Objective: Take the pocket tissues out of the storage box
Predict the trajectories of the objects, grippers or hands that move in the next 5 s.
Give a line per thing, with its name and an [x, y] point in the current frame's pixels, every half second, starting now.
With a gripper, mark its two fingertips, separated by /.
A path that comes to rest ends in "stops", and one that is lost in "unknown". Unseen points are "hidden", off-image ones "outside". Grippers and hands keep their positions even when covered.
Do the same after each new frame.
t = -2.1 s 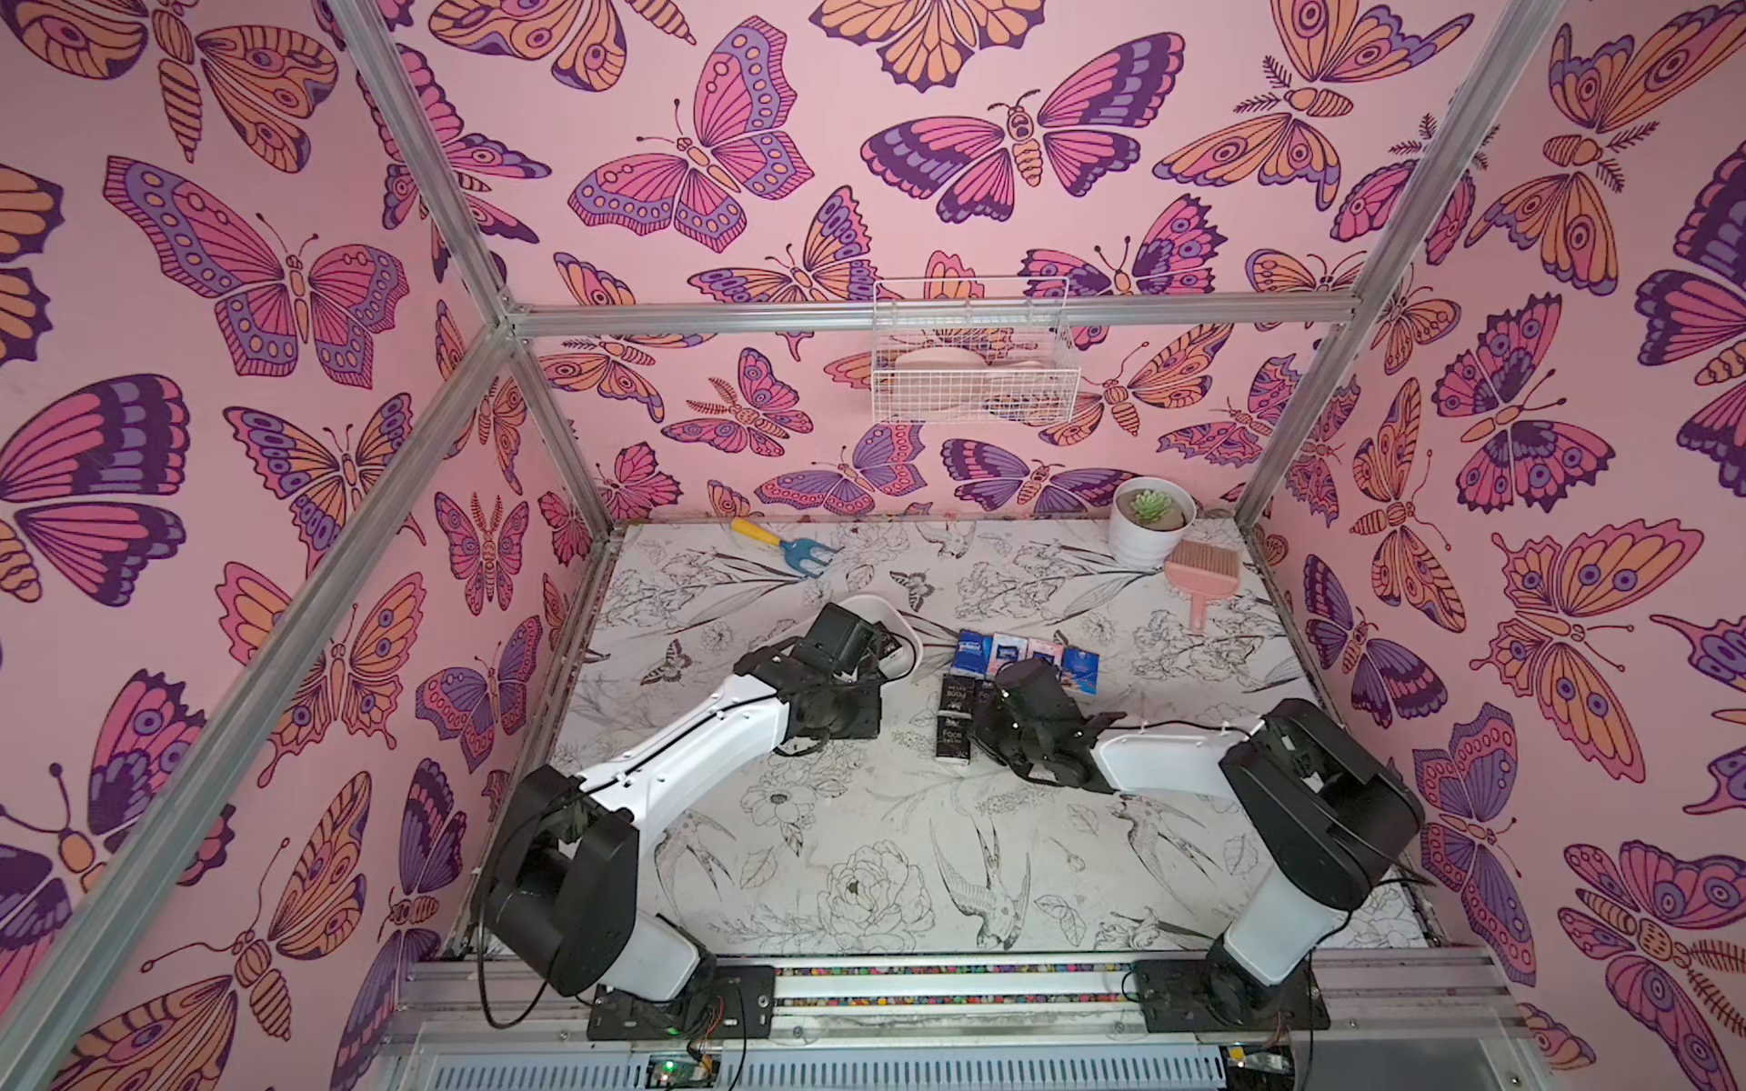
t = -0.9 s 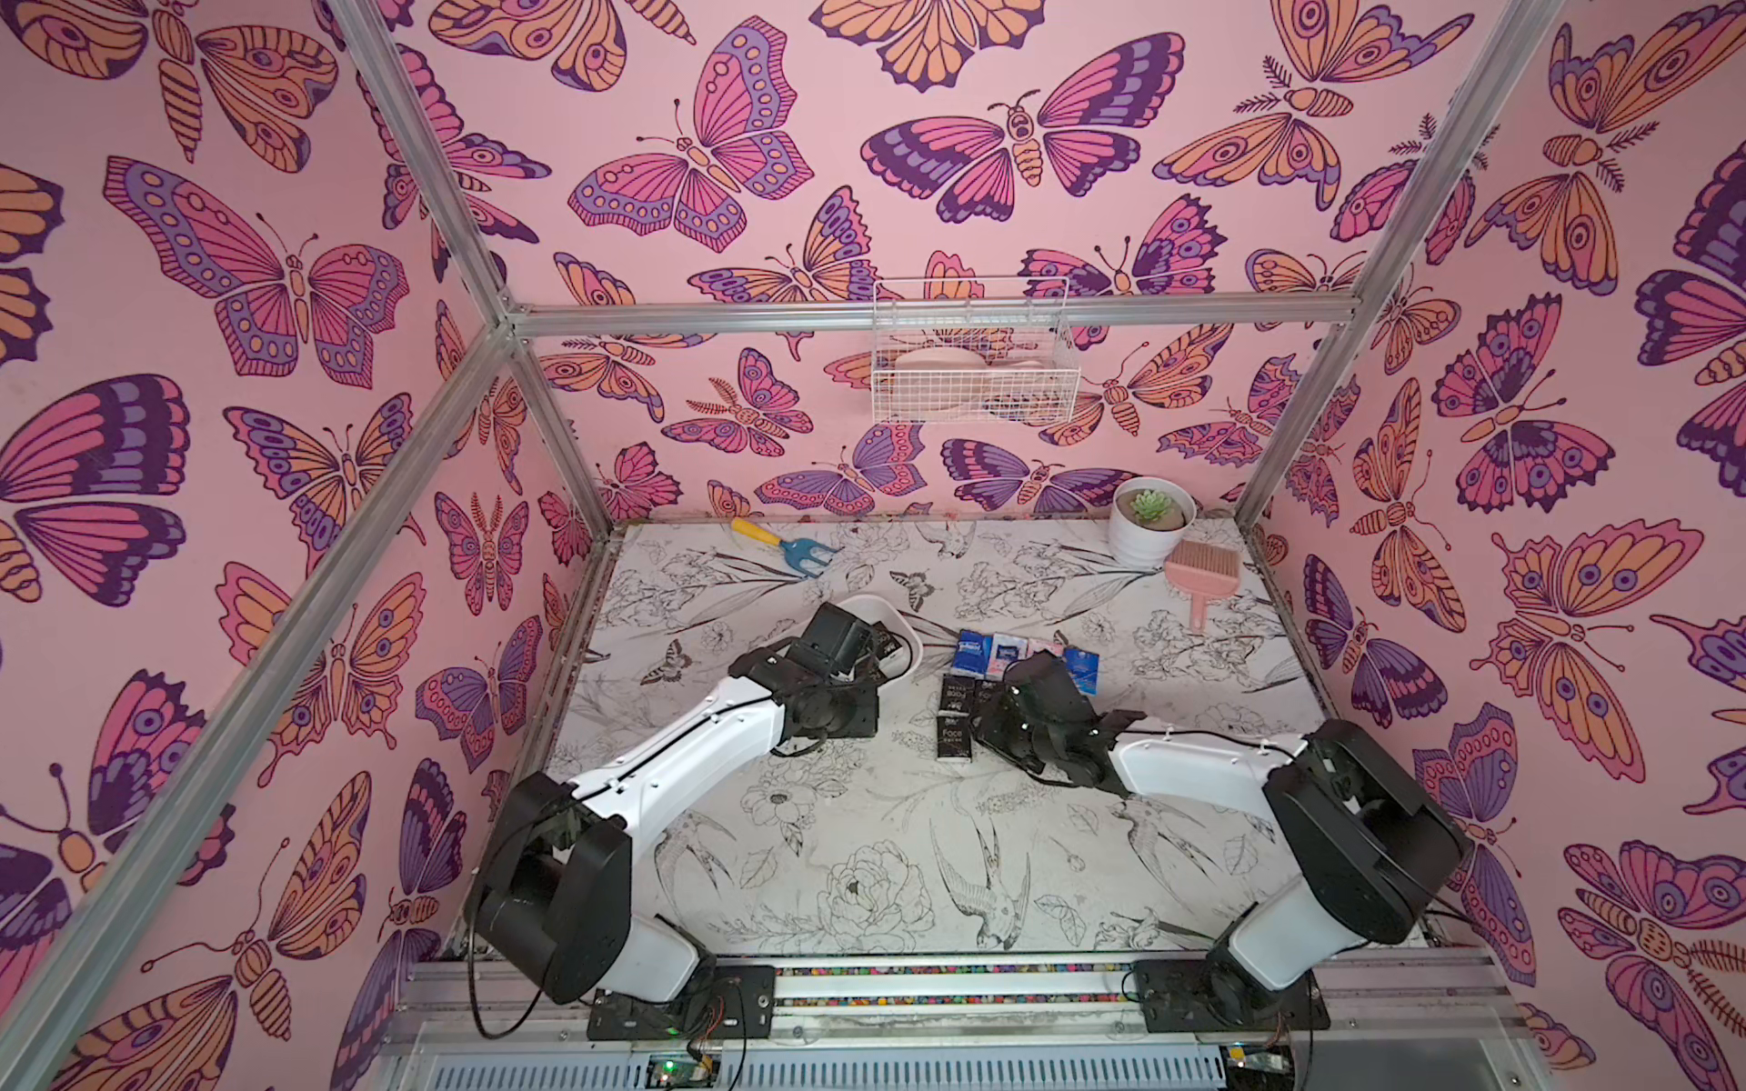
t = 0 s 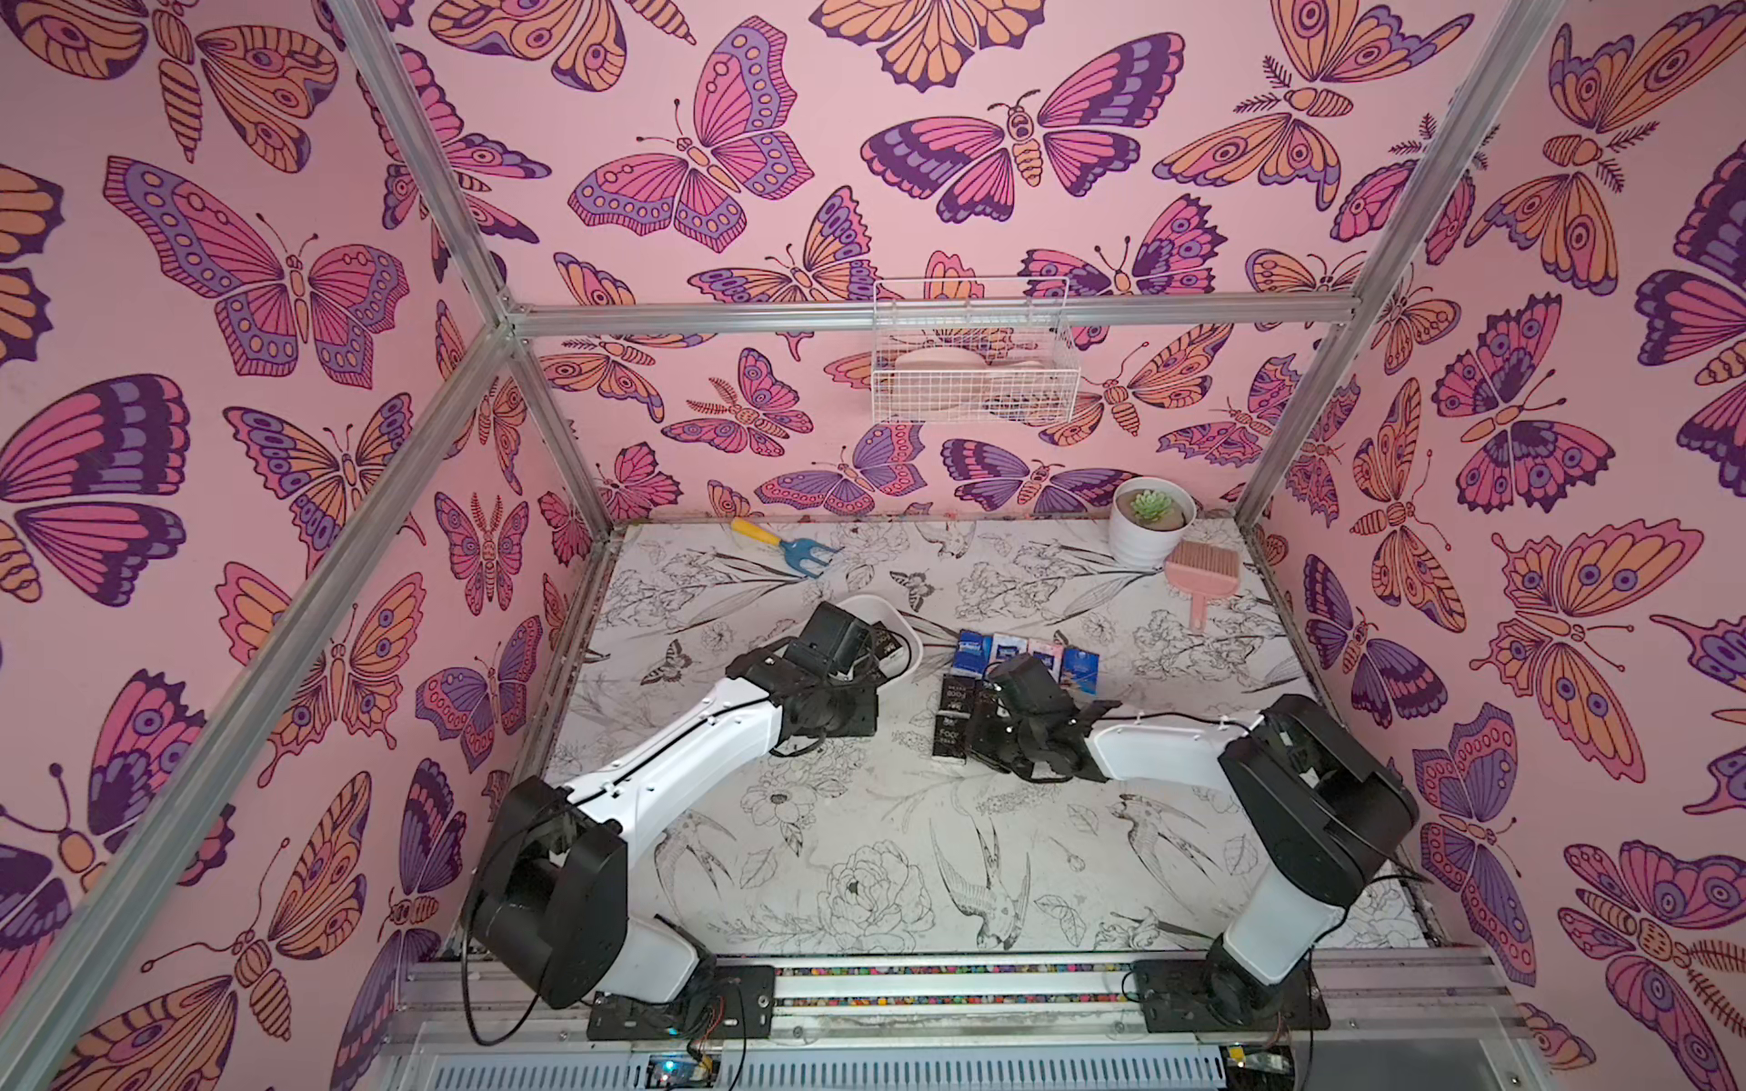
black pocket tissue pack: hidden hidden hidden hidden [805, 666] [812, 673] [812, 682] hidden [1001, 750] [1006, 775] [1008, 794]
left gripper: [859, 734]/[873, 717] [851, 736]/[868, 723] [854, 726]/[870, 711] [859, 705]/[875, 689] [829, 671]/[854, 655] [824, 678]/[846, 664] [815, 690]/[835, 676] [826, 684]/[847, 668] [958, 756]/[978, 729] [997, 790]/[1016, 763] [974, 766]/[991, 737]
right gripper: [969, 745]/[971, 726] [963, 742]/[969, 723] [969, 740]/[972, 721] [969, 737]/[974, 718] [971, 734]/[977, 715] [971, 737]/[977, 718] [969, 741]/[975, 722] [979, 735]/[985, 716] [1035, 736]/[1040, 717] [1040, 750]/[1045, 731] [1021, 779]/[1027, 760]

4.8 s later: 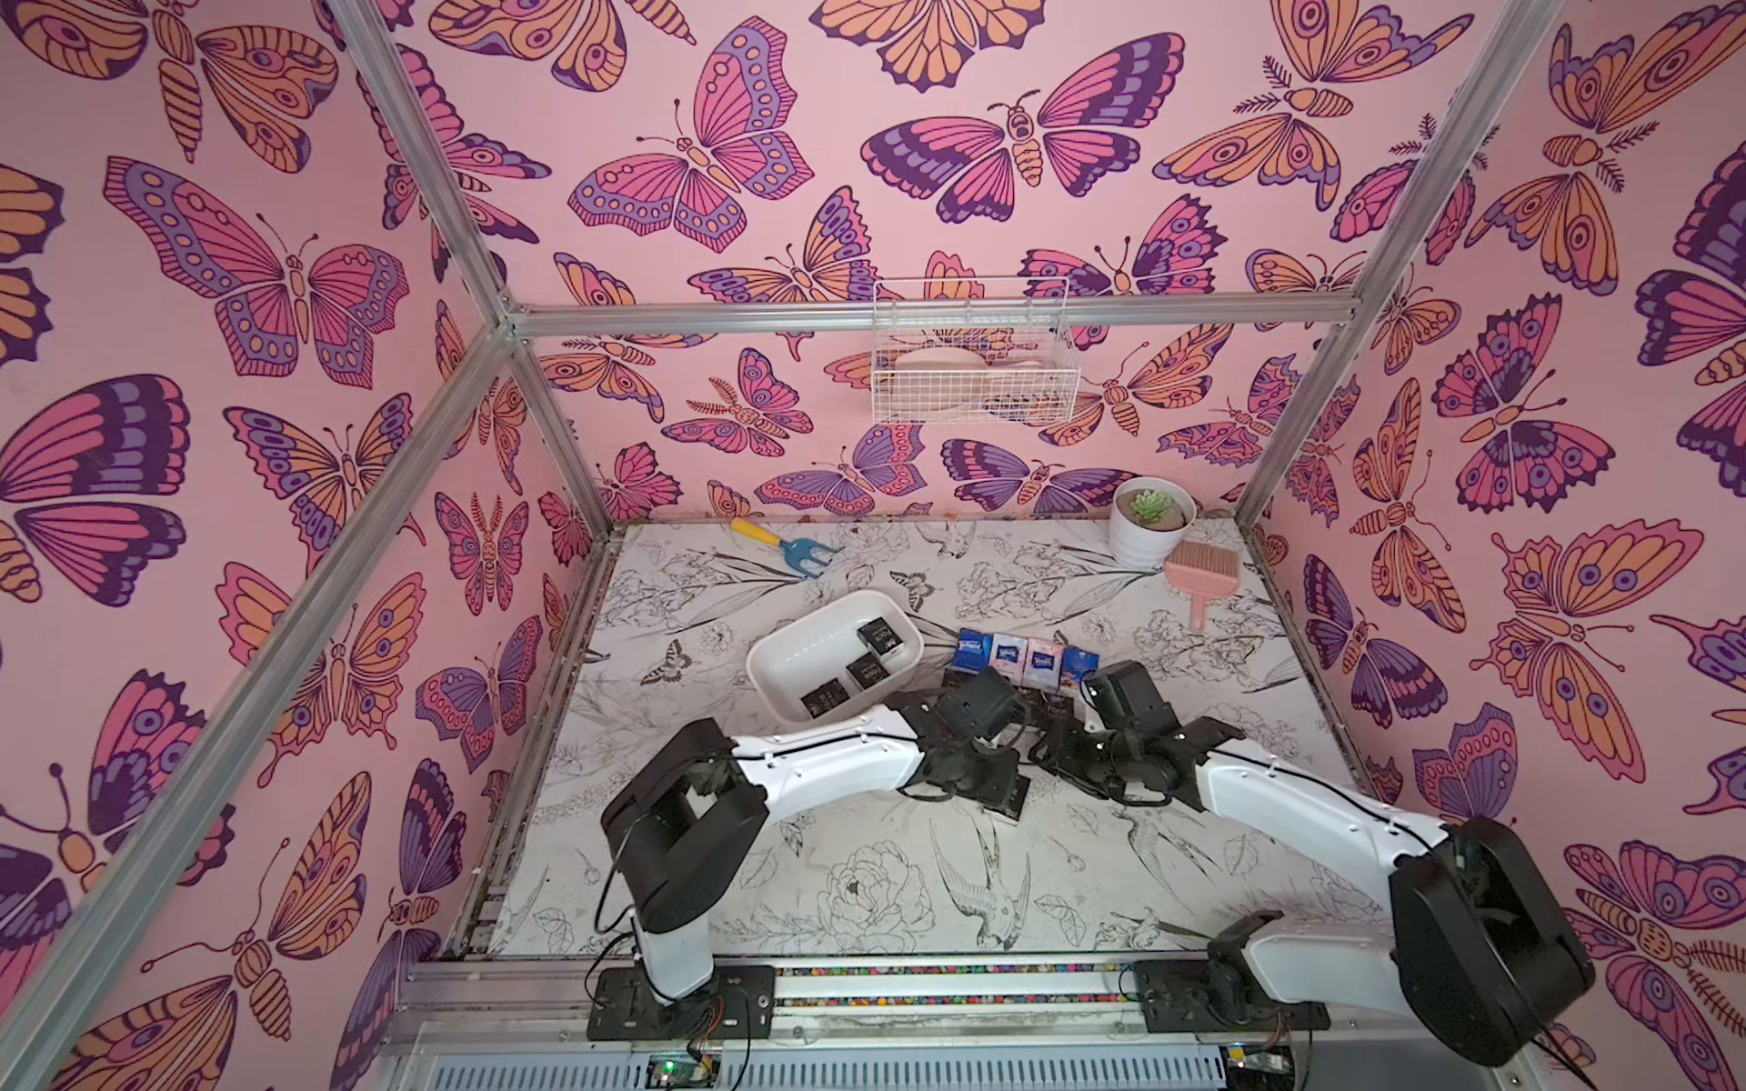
black pocket tissue pack: [1009, 794] [1006, 792] [1004, 788] [1001, 783] [997, 777] [994, 768] [991, 758] [981, 746] stops
left gripper: [1001, 802]/[1020, 777] [945, 743]/[960, 714] [906, 734]/[919, 706] [901, 733]/[915, 705] [897, 731]/[910, 704] [893, 731]/[908, 704] [890, 731]/[906, 704] [887, 731]/[903, 704] [882, 730]/[897, 704] [873, 709]/[889, 685] [865, 671]/[885, 649]
right gripper: [1034, 761]/[1039, 742] [1017, 789]/[1023, 770] [1023, 791]/[1029, 772] [1020, 786]/[1025, 767] [1016, 782]/[1022, 763] [1012, 777]/[1018, 758] [1008, 773]/[1013, 754] [999, 763]/[1004, 743] stops

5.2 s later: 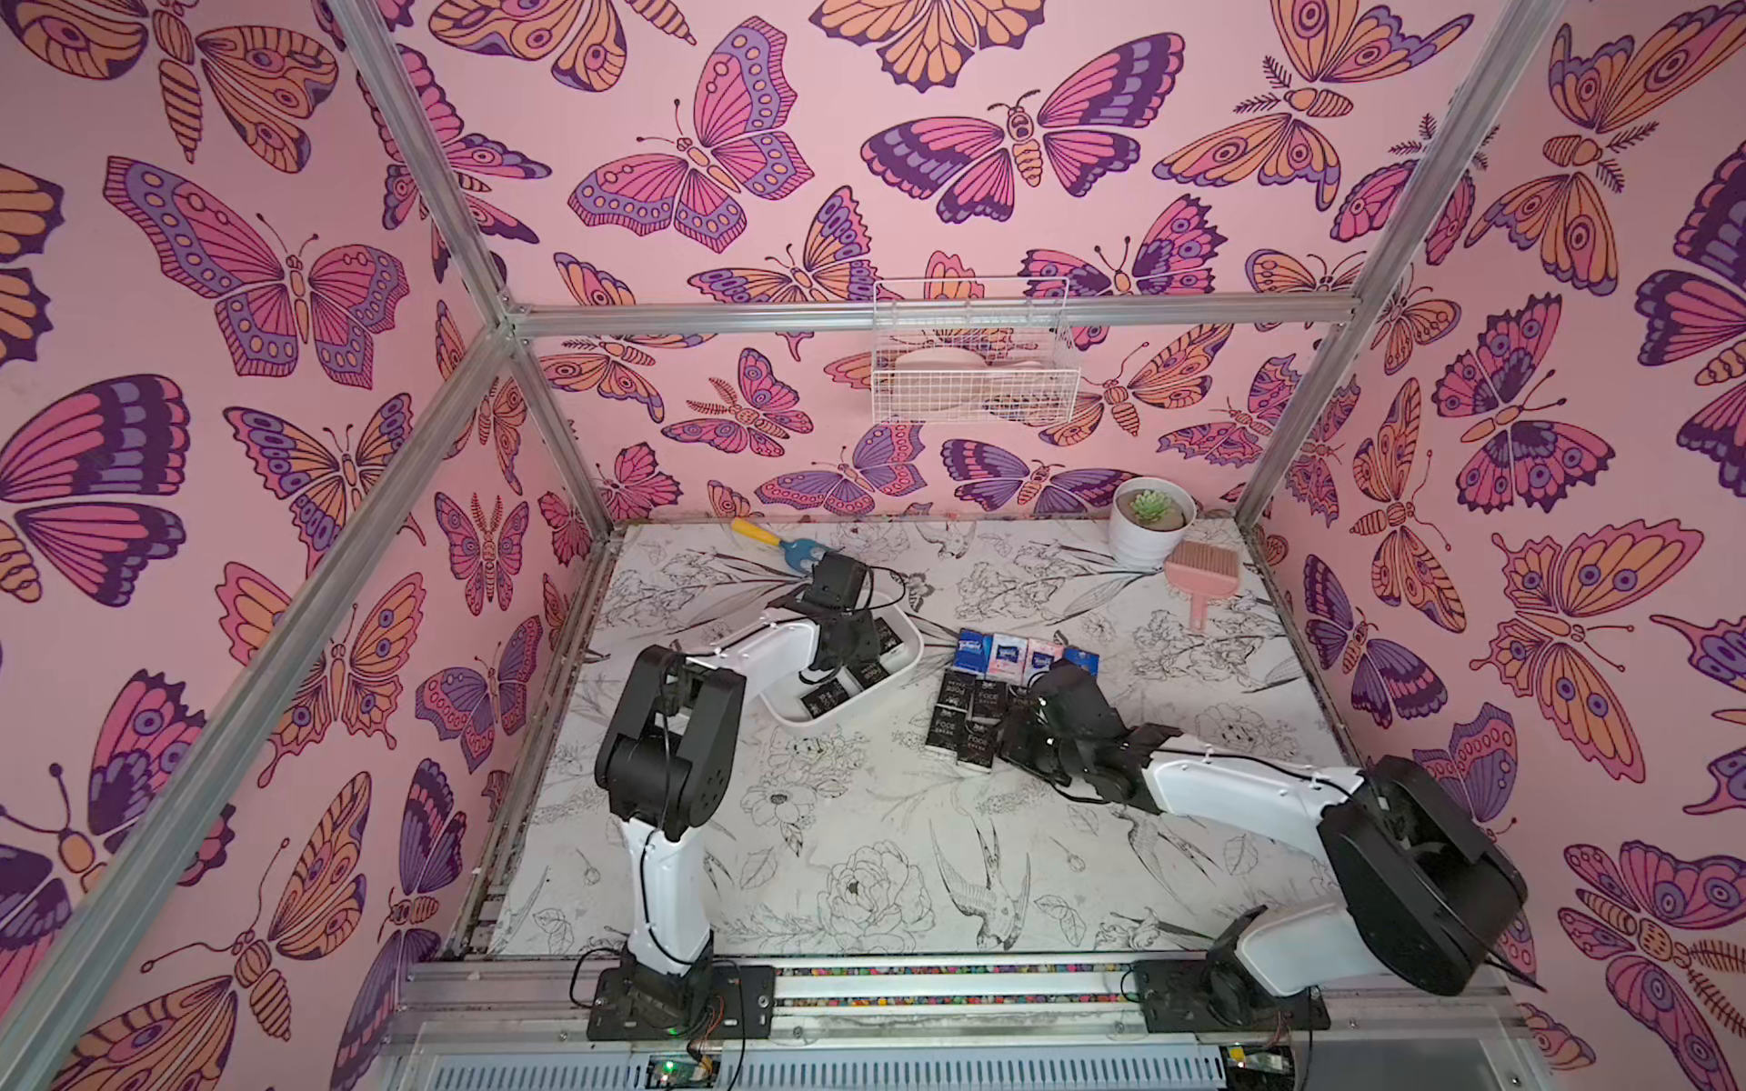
black pocket tissue pack: [878, 636] [878, 636] [868, 641] [920, 668] [996, 740] [1021, 772] [1023, 775] [1023, 775] [1017, 767] [1016, 756] [1015, 747]
left gripper: [865, 663]/[887, 641] [873, 652]/[887, 630] [859, 657]/[878, 638] [914, 685]/[931, 660] [987, 751]/[1007, 727] [1010, 782]/[1032, 760] [966, 727]/[986, 701] [896, 712]/[911, 685] [871, 717]/[885, 690] [862, 716]/[875, 690] [853, 712]/[867, 688]
right gripper: [999, 750]/[1004, 731] [996, 753]/[1001, 734] [996, 753]/[1001, 734] [1033, 757]/[1038, 740] [1058, 777]/[1063, 760] [1059, 783]/[1065, 766] [1048, 781]/[1053, 764] [1043, 782]/[1048, 764] [1036, 775]/[1042, 756] [1035, 766]/[1041, 747] [1034, 756]/[1039, 736]

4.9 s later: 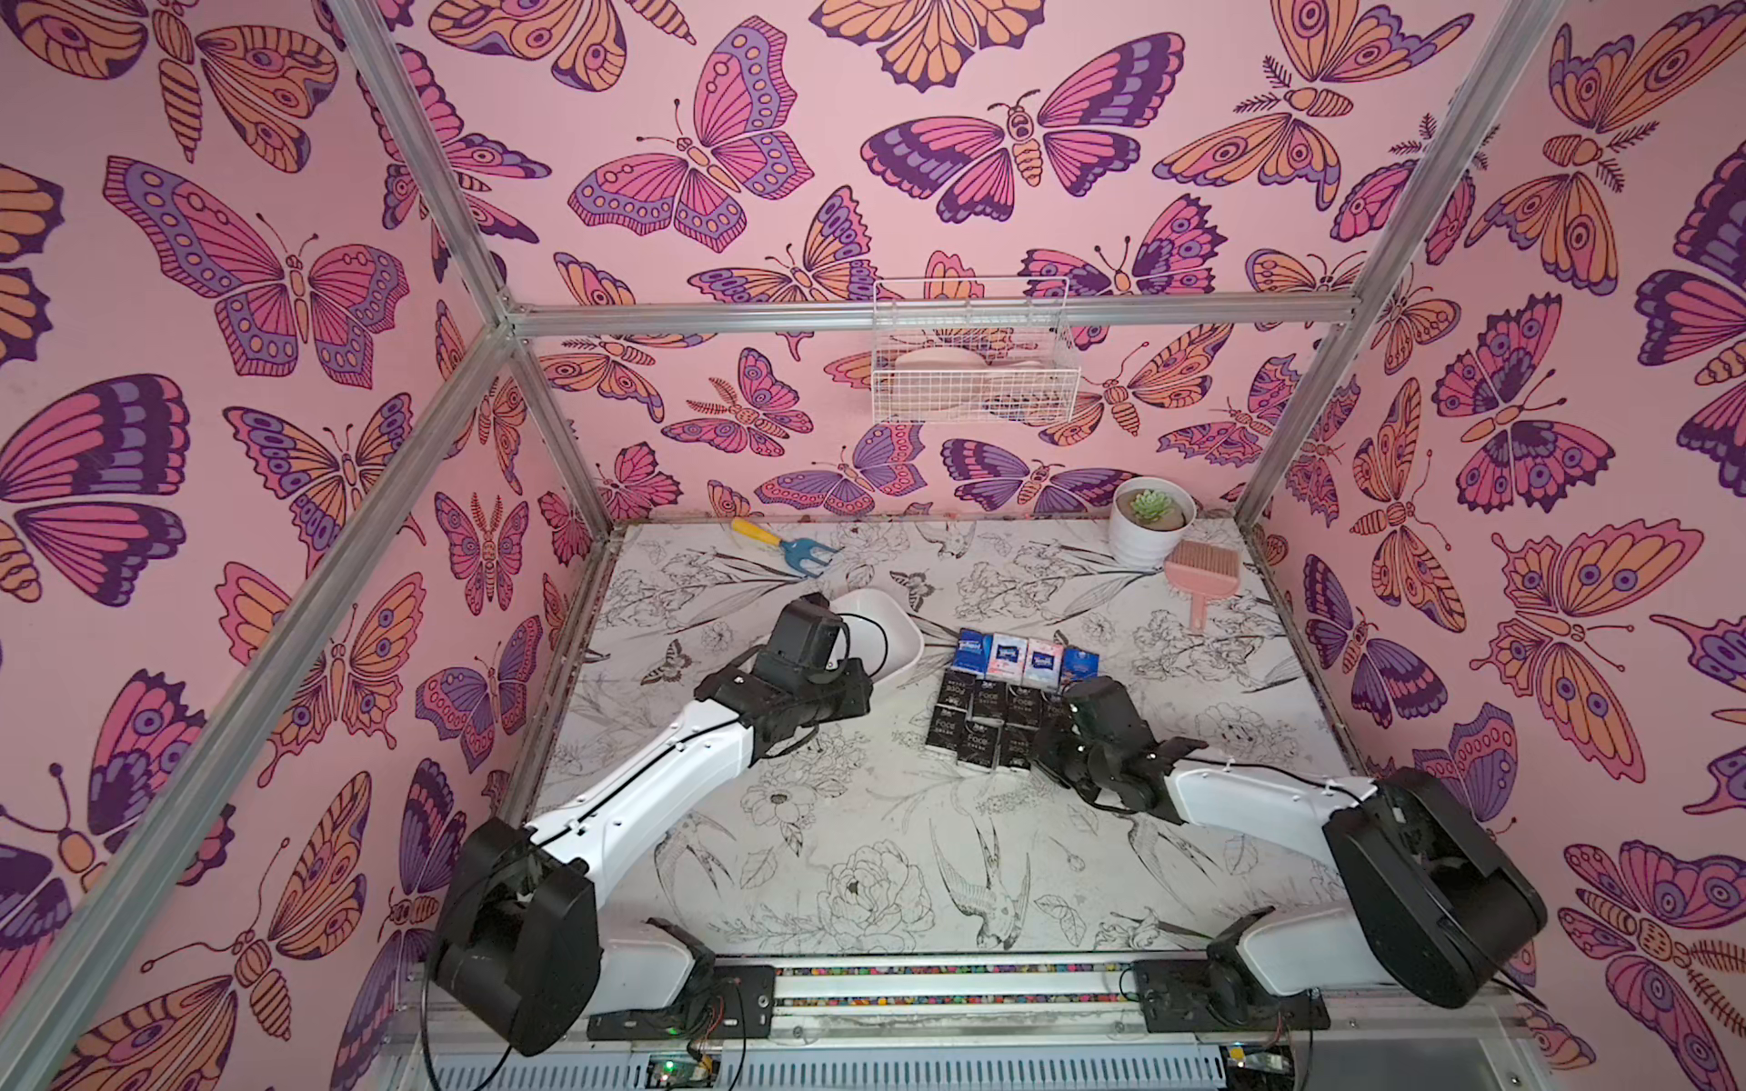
black pocket tissue pack: hidden hidden [846, 682] [846, 682] [846, 682] [846, 682] [845, 680] [847, 670] [886, 672] [970, 781] [966, 818]
left gripper: [854, 715]/[868, 690] [848, 702]/[863, 681] [841, 688]/[858, 669] [836, 664]/[855, 648] [849, 643]/[869, 629] [846, 646]/[865, 634] [834, 673]/[853, 658] [831, 671]/[850, 654] [870, 674]/[888, 655] [956, 778]/[982, 762] [943, 796]/[969, 783]

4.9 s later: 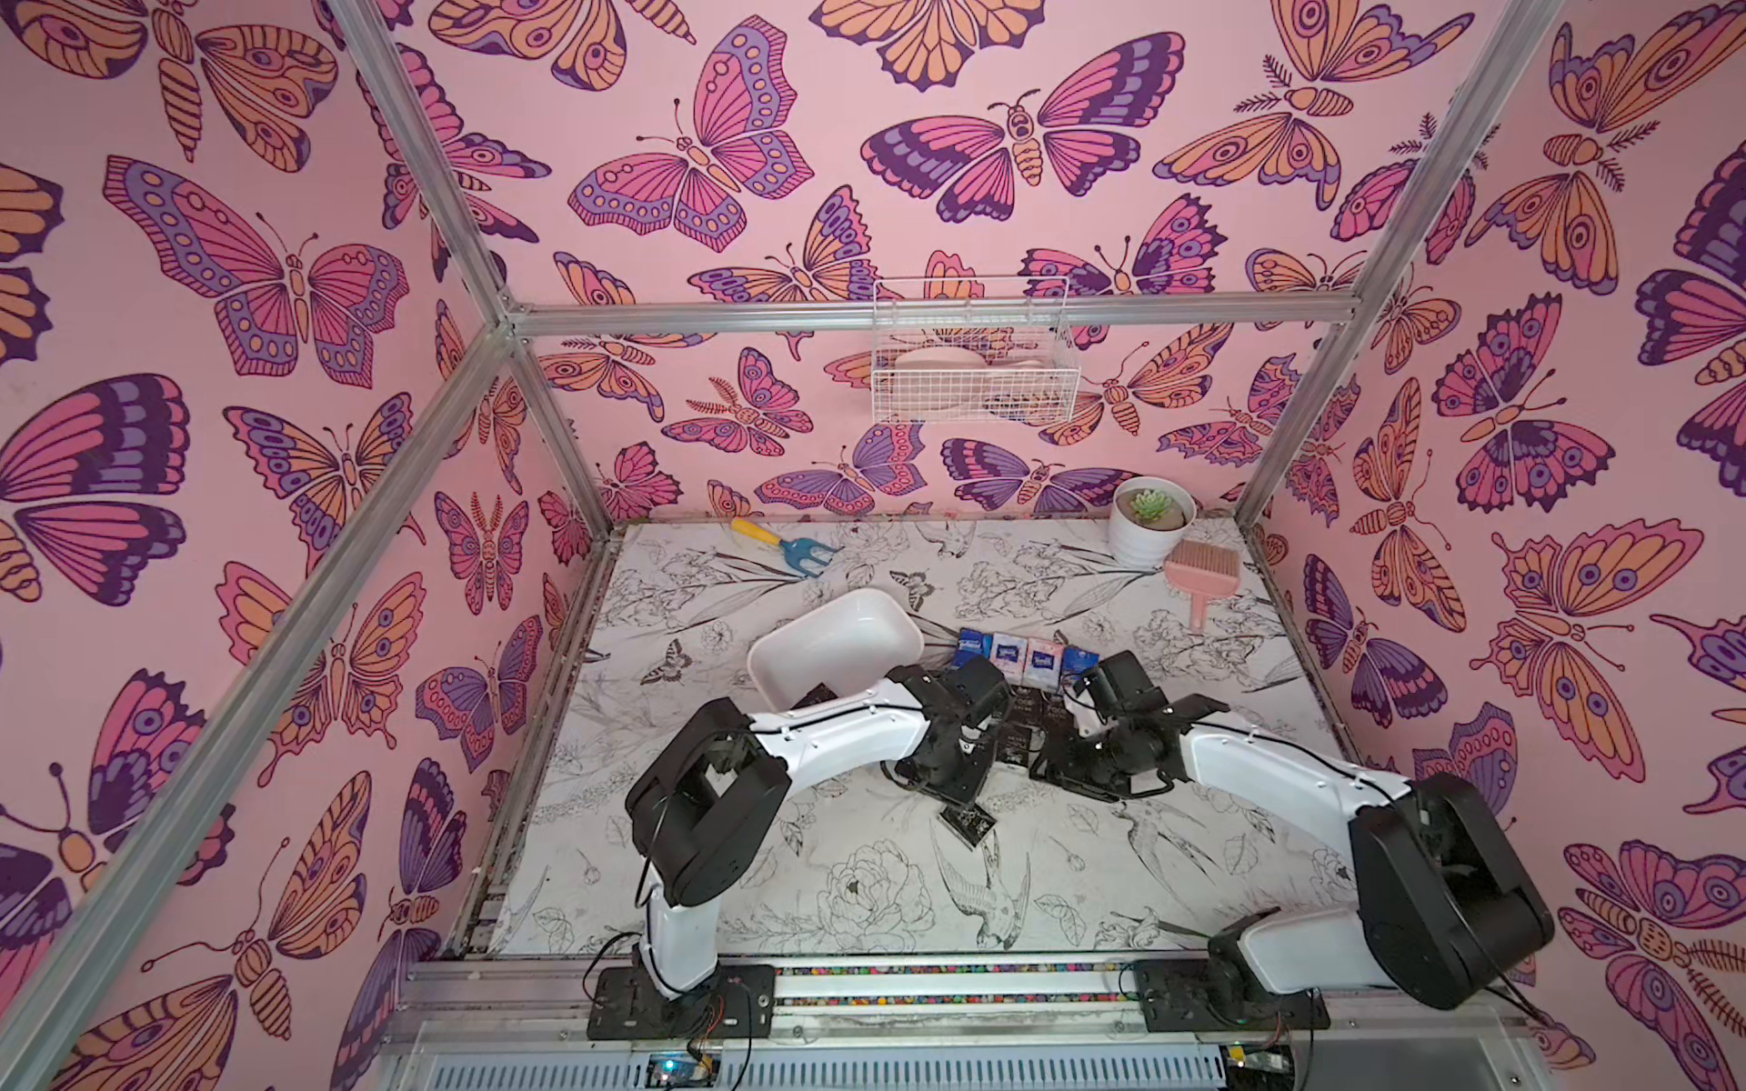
black pocket tissue pack: [966, 818] [966, 817] [966, 816] [1002, 797] [1038, 779] [1065, 763] [1059, 759] stops
left gripper: [952, 802]/[979, 788] [906, 775]/[928, 760] [859, 747]/[876, 731] [855, 736]/[872, 718] [852, 724]/[868, 706] [848, 715]/[865, 696] [847, 715]/[865, 696] [846, 715]/[865, 696] [850, 709]/[869, 690] [873, 682]/[889, 663] [869, 696]/[886, 678]
right gripper: [1034, 772]/[1037, 753] [1007, 792]/[1001, 773] [979, 813]/[966, 794] [1016, 798]/[1009, 778] [1053, 784]/[1052, 763] [1082, 771]/[1085, 750] [1075, 768]/[1079, 747] [1069, 764]/[1074, 744] [1064, 756]/[1069, 736] [1061, 728]/[1067, 709] [1060, 733]/[1065, 714]

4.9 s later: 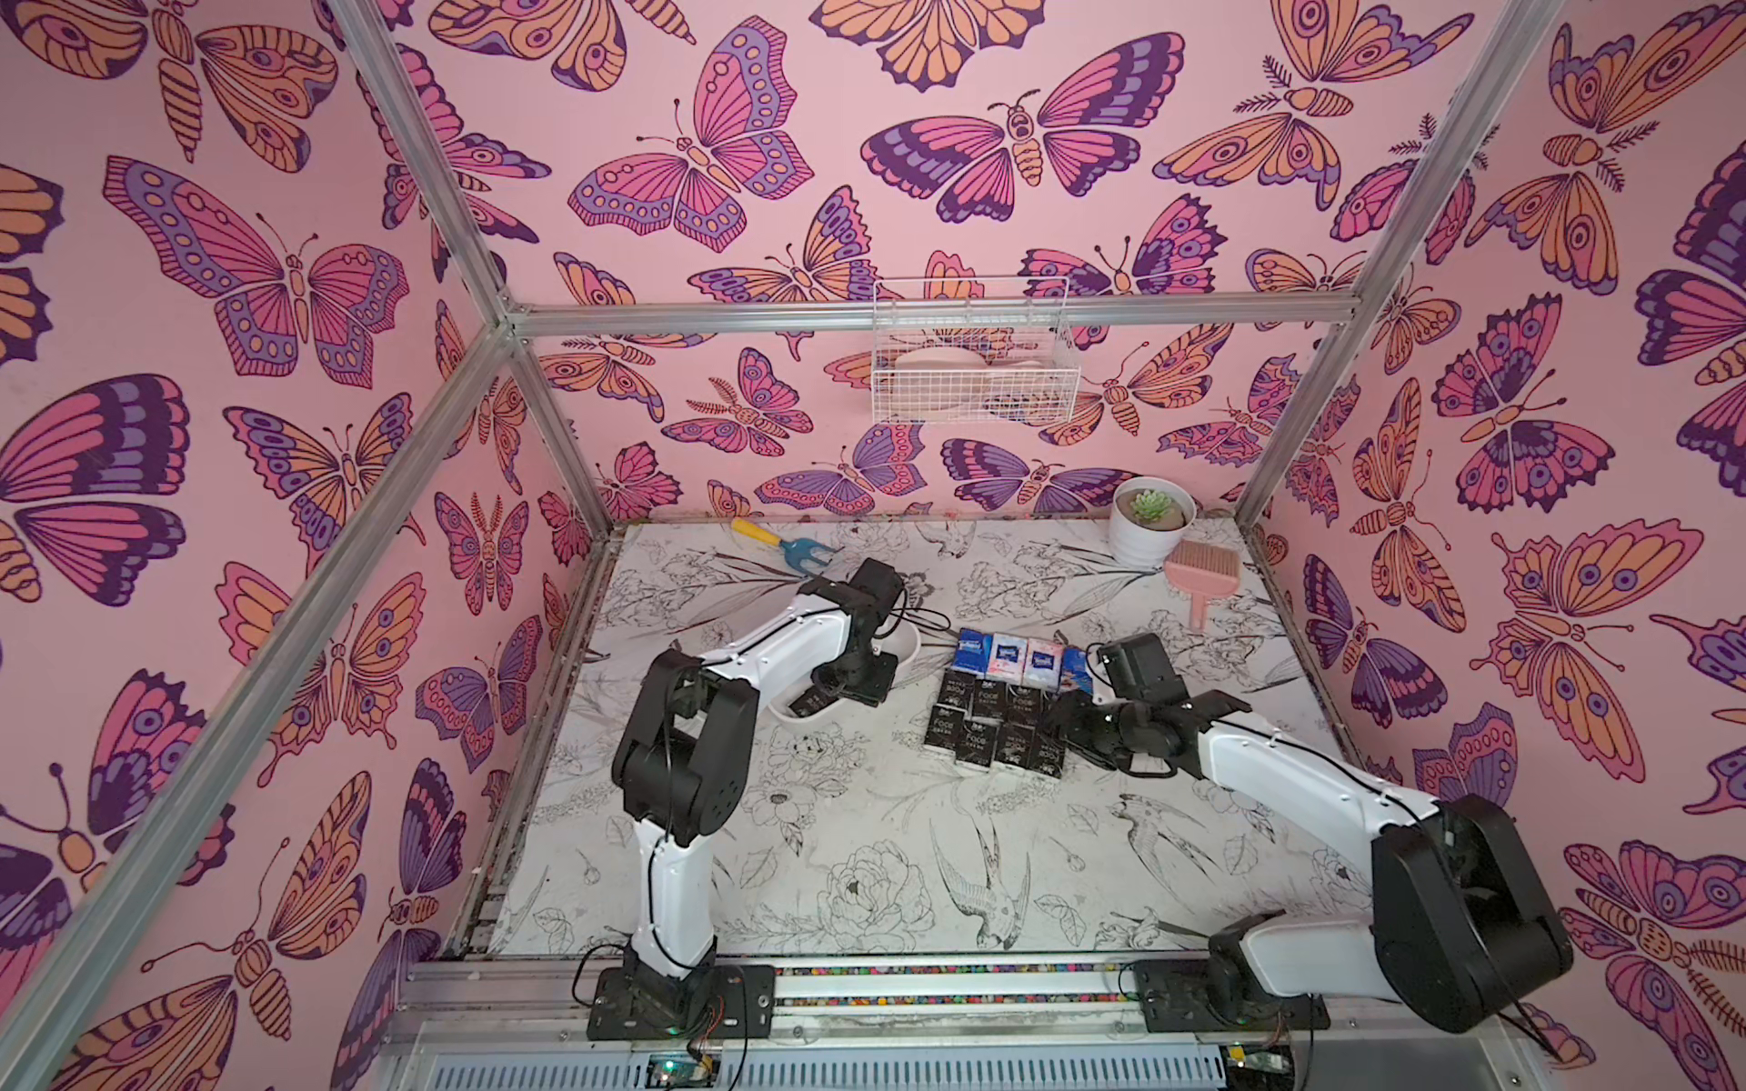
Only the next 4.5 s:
black pocket tissue pack: [813, 701] [813, 710] [813, 712] [812, 706] [810, 692] [808, 677] [902, 660] [1057, 715] [1094, 757] [1099, 777]
white storage box: [832, 657] [800, 664] stops
left gripper: [870, 704]/[887, 685] [866, 667]/[884, 653] [829, 677]/[848, 662] [802, 690]/[821, 673] [801, 690]/[820, 672] [799, 690]/[819, 671] [894, 674]/[911, 653] [1049, 724]/[1068, 702] [1086, 763]/[1106, 743] [1083, 776]/[1104, 757]
right gripper: [1058, 731]/[1064, 712] [1065, 742]/[1071, 723] [1067, 745]/[1072, 726] [1067, 745]/[1072, 726] [1067, 748]/[1072, 729] [1067, 750]/[1072, 731] [1093, 751]/[1100, 732] [1139, 759]/[1147, 743] [1150, 771]/[1158, 753] [1141, 781]/[1149, 764]

